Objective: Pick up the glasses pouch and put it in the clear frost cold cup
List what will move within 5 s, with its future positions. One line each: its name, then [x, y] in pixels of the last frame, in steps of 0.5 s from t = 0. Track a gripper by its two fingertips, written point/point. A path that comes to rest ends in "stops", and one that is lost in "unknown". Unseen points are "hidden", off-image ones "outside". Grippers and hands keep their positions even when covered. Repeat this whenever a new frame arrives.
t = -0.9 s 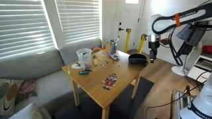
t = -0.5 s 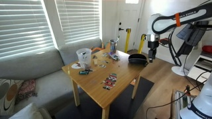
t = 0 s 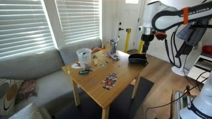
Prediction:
black glasses pouch: [138, 59] [138, 59] [138, 59] [138, 59] [137, 58] [122, 56] [120, 55] [124, 47] [125, 38] [120, 32] [115, 26]
gripper: [146, 50]/[144, 56] [140, 52]/[139, 58] [140, 58]/[140, 63] [139, 62]/[139, 63] [138, 63]/[138, 63] [126, 61]/[126, 61] [122, 60]/[123, 60] [129, 54]/[130, 54] [136, 34]/[137, 35] [131, 26]/[131, 26] [120, 26]/[121, 26]

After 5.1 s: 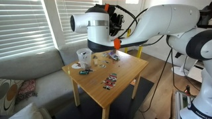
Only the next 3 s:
black glasses pouch: [114, 25] [111, 27] [98, 32] [91, 35] [87, 39] [87, 42] [86, 45]
gripper: [120, 26]/[121, 26] [116, 27]/[117, 27] [103, 31]/[103, 31] [94, 33]/[95, 33] [91, 37]/[91, 37] [91, 41]/[92, 41] [89, 42]/[91, 42]

